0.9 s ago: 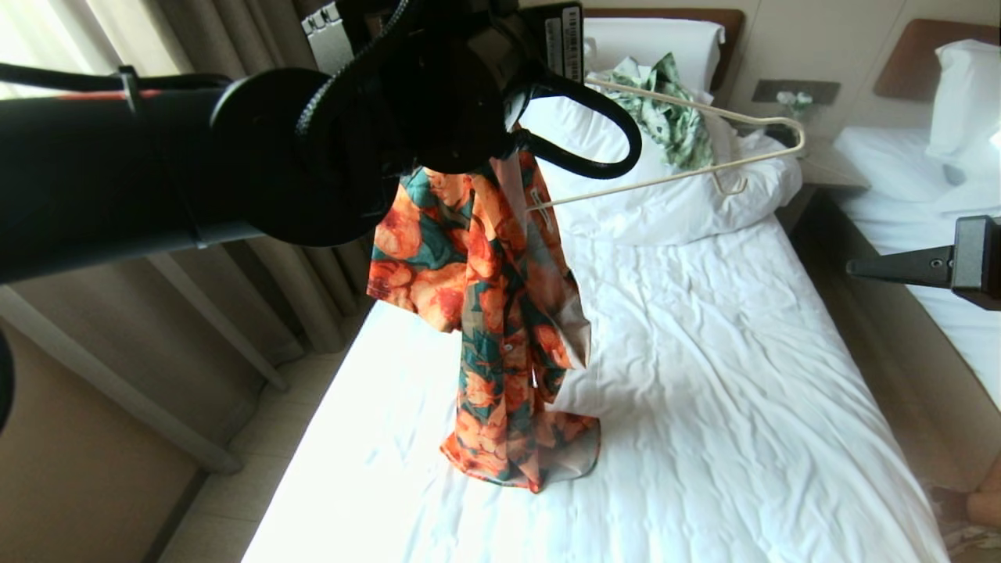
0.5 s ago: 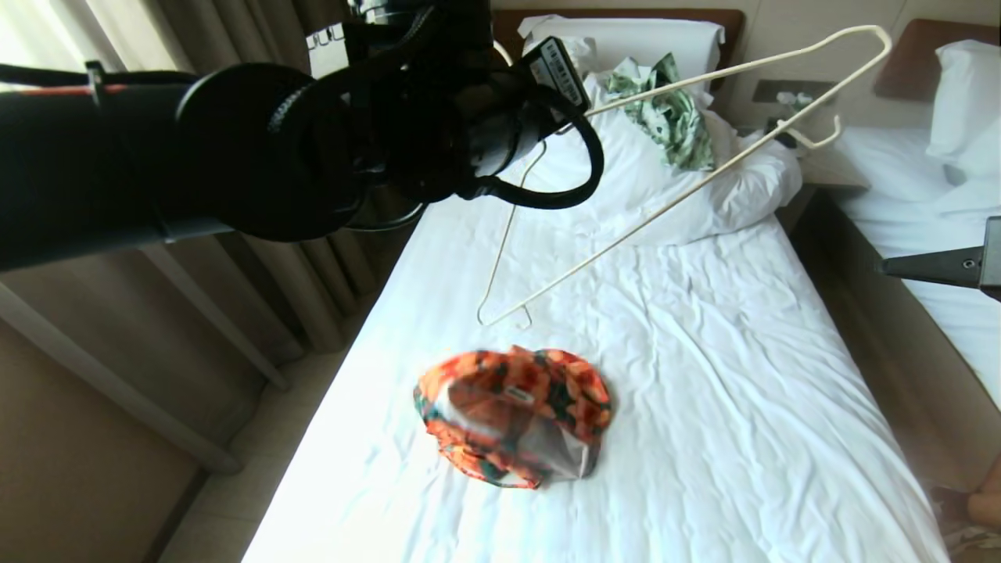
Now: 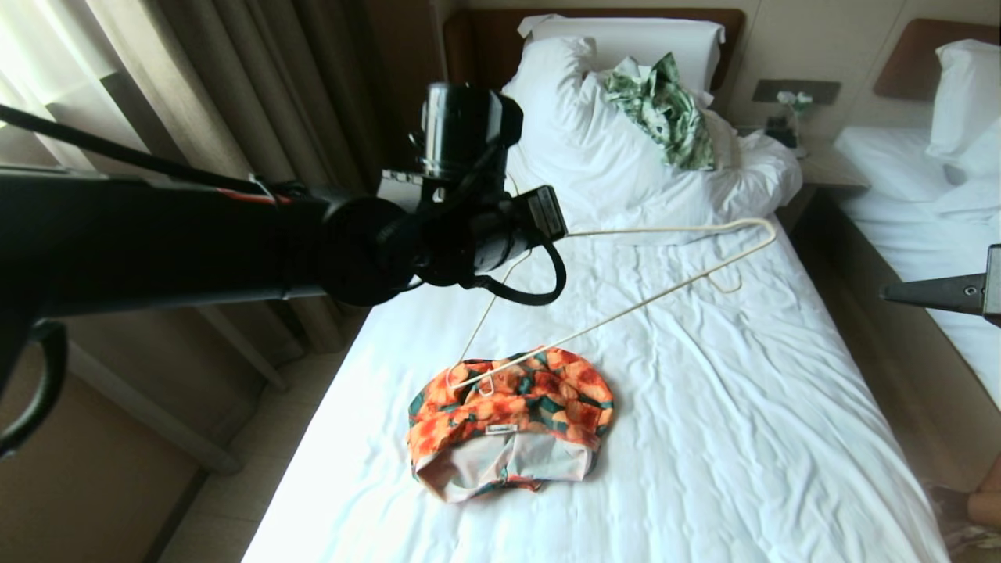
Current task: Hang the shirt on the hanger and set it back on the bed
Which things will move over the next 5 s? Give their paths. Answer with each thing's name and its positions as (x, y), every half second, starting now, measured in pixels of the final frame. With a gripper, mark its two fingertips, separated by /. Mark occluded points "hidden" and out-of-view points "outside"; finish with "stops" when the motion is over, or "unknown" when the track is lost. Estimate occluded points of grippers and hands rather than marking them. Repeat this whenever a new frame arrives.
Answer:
cream wire hanger: (590, 285) (538, 395) (531, 430) (530, 443) stops
robot's left gripper: (532, 222)/(536, 221) (525, 336)/(529, 336) (530, 375)/(535, 376) (504, 388)/(539, 393) (472, 397)/(473, 397) (312, 313)/(313, 313) outside outside outside outside outside
robot's right gripper: (880, 293)/(881, 293) (894, 305)/(895, 305) (915, 302)/(916, 302) (935, 298)/(936, 298) (982, 324)/(983, 324) outside outside outside outside outside outside

